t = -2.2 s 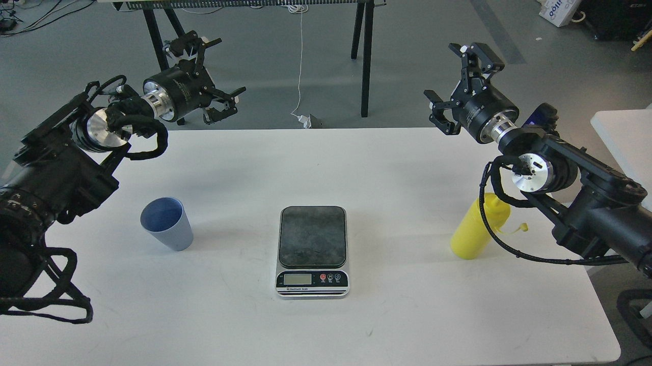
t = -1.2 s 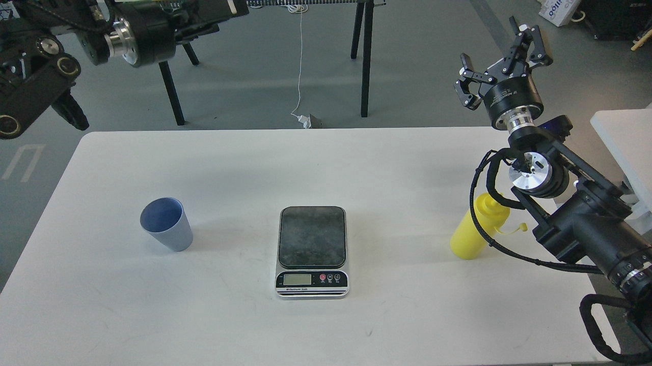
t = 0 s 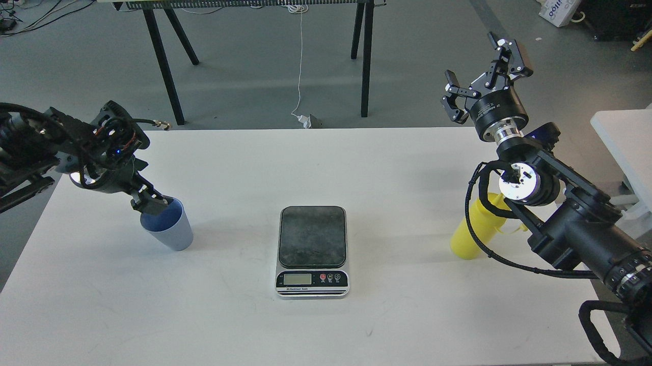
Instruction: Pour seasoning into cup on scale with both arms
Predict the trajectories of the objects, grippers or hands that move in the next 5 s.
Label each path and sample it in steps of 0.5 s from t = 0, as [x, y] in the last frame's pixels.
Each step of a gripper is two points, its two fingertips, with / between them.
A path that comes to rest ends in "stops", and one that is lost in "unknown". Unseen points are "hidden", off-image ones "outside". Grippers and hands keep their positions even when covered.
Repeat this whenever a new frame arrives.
blue ribbed cup: [167, 224] [167, 224] [167, 224] [167, 224] [168, 225] [177, 218] [217, 175] [278, 167] [308, 193] [299, 214] [298, 219]
robot's left gripper: [171, 202]/[148, 170] [173, 208]/[150, 176] [174, 209]/[154, 183] [165, 219]/[149, 197] [167, 217]/[156, 201] [166, 214]/[164, 211] [184, 158]/[182, 155] [286, 152]/[285, 150] [321, 182]/[321, 179] [301, 201]/[301, 197] [301, 217]/[300, 206]
robot's right gripper: [493, 35]/[453, 69] [493, 39]/[453, 73] [492, 45]/[453, 78] [492, 50]/[452, 83] [491, 55]/[453, 88] [492, 57]/[454, 89] [493, 57]/[454, 89] [495, 54]/[457, 86] [505, 40]/[466, 74] stops

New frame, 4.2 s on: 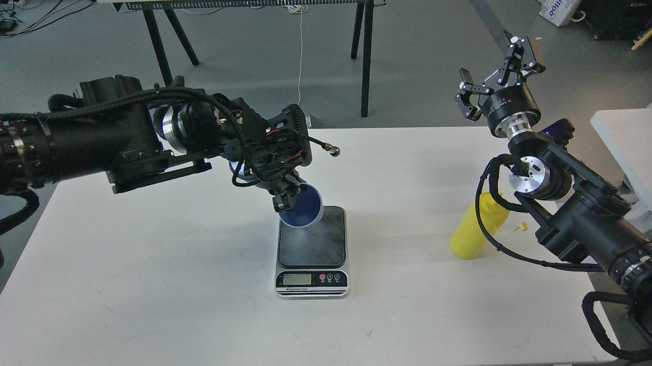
blue ribbed cup: [302, 206] [297, 221] [299, 218] stops
robot's left gripper: [307, 191]/[306, 188] [301, 208]/[300, 203] [304, 219]/[302, 201] [307, 210]/[302, 182] [324, 155]/[301, 124] outside [201, 23]/[181, 51] [201, 34]/[181, 61] [198, 50]/[178, 77] [196, 59]/[177, 85] [191, 69]/[172, 95]
robot's right gripper: [506, 33]/[467, 68] [504, 34]/[465, 69] [505, 38]/[466, 73] [503, 40]/[465, 74] [498, 31]/[460, 66] outside outside/[597, 59] [609, 173]/[565, 200] [538, 232]/[505, 260] [527, 233]/[494, 260] [506, 216]/[474, 244]

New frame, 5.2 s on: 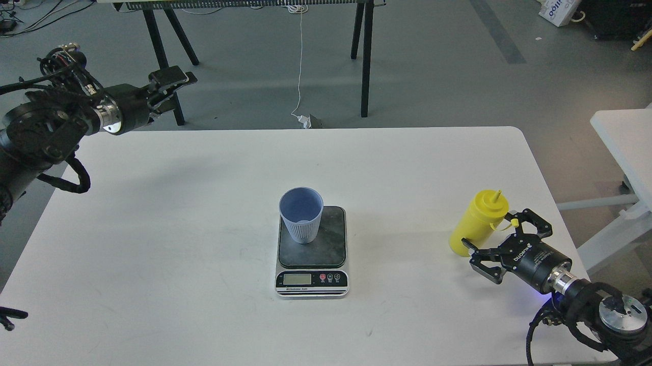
yellow squeeze bottle: [479, 223] [473, 213] [457, 186] [451, 36] [350, 11] [310, 69] [319, 113] [321, 115] [320, 120] [321, 134] [295, 75]
robot's left gripper: [190, 75]/[171, 101] [179, 80]/[159, 106] [180, 85]/[160, 110] [184, 83]/[165, 109] [186, 82]/[168, 109] [212, 107]/[194, 132] [209, 111]/[191, 135] [206, 114]/[188, 139] [206, 117]/[187, 141] stops
robot's right gripper: [497, 210]/[466, 238] [473, 202]/[447, 226] [444, 209]/[443, 210] [459, 2]/[458, 3] outside [298, 43]/[299, 43] [308, 105]/[308, 105] [313, 100]/[314, 100] [311, 105]/[312, 105] [314, 121]/[315, 121] [290, 58]/[291, 59]

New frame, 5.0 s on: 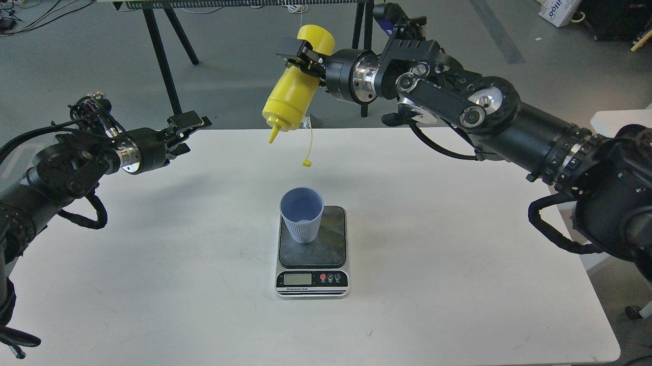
yellow squeeze bottle: [297, 80] [352, 71] [447, 104] [492, 156] [489, 191] [474, 203] [469, 209] [465, 213] stops
robot's left gripper: [206, 120]/[187, 144] [201, 115]/[182, 140] [201, 118]/[182, 143] [218, 134]/[196, 155] [218, 133]/[196, 155] [218, 134]/[196, 155] [217, 139]/[196, 160] [219, 139]/[197, 160] [218, 141]/[196, 162] [218, 137]/[197, 159] [178, 82]/[165, 113]
robot's right gripper: [292, 64]/[293, 64] outside [507, 22]/[506, 22] [474, 151]/[473, 151] [473, 186]/[469, 187] [467, 197]/[448, 202] [473, 201]/[439, 212] [476, 202]/[438, 214] [492, 215]/[453, 230] [520, 257]/[481, 276] [575, 137]/[531, 169]

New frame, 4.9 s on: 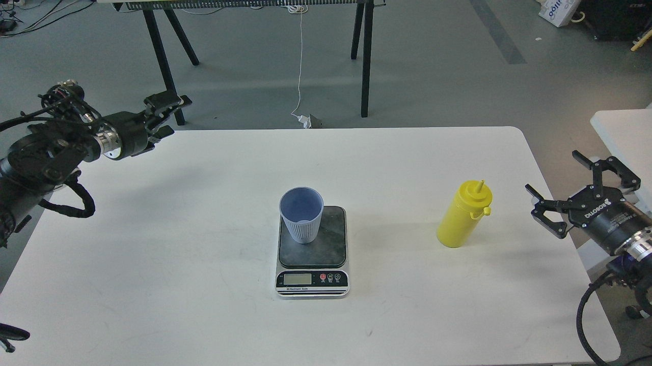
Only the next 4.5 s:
robot's left gripper: [185, 97]/[170, 126] outside/[128, 8] outside/[119, 6] [78, 24]/[99, 67] [89, 30]/[108, 72] outside outside outside outside outside/[61, 28]
robot's right gripper: [576, 153]/[532, 184] [545, 84]/[503, 116] [561, 90]/[516, 118] [566, 87]/[520, 115] [561, 87]/[516, 115] [560, 86]/[515, 114] [544, 90]/[500, 118] [544, 91]/[500, 118] [543, 92]/[500, 121] [543, 97]/[501, 125]

